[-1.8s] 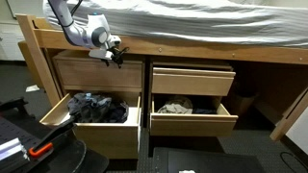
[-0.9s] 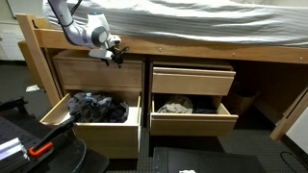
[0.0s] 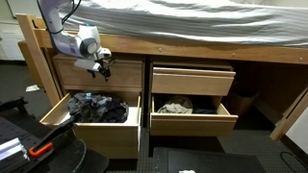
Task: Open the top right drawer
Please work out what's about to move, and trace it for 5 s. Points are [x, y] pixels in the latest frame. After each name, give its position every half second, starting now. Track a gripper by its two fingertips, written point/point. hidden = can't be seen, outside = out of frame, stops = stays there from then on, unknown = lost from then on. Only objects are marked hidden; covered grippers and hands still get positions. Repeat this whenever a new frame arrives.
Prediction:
gripper: [107, 80]/[95, 78] [97, 94]/[85, 91] [109, 84]/[100, 81] [134, 63]/[127, 57] [144, 54]/[137, 48] [163, 48]/[158, 38] [165, 51]/[161, 41] [152, 65]/[148, 55] [154, 69]/[152, 59] [156, 74]/[155, 64] [155, 73]/[154, 63]

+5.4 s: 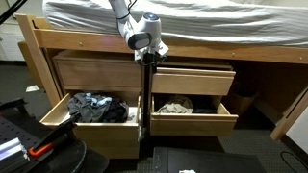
gripper: [155, 73]/[154, 63] [153, 77]/[152, 67] [155, 76]/[154, 67] [163, 75]/[162, 64] [161, 79]/[161, 69] [160, 78]/[160, 68] [158, 74]/[158, 64] [158, 78]/[158, 68] [158, 78]/[158, 68] [164, 79]/[165, 70] [165, 78]/[166, 71]

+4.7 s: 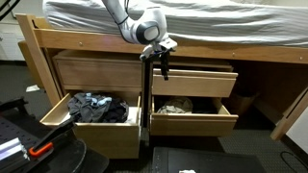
gripper: [167, 79]/[167, 72] [166, 77]/[166, 69] [160, 73]/[160, 63] [164, 75]/[164, 65] [164, 79]/[164, 69] [165, 69]/[164, 59] [164, 72]/[164, 62] [164, 73]/[164, 63] [160, 76]/[159, 66] [159, 77]/[159, 68] [167, 85]/[166, 76]

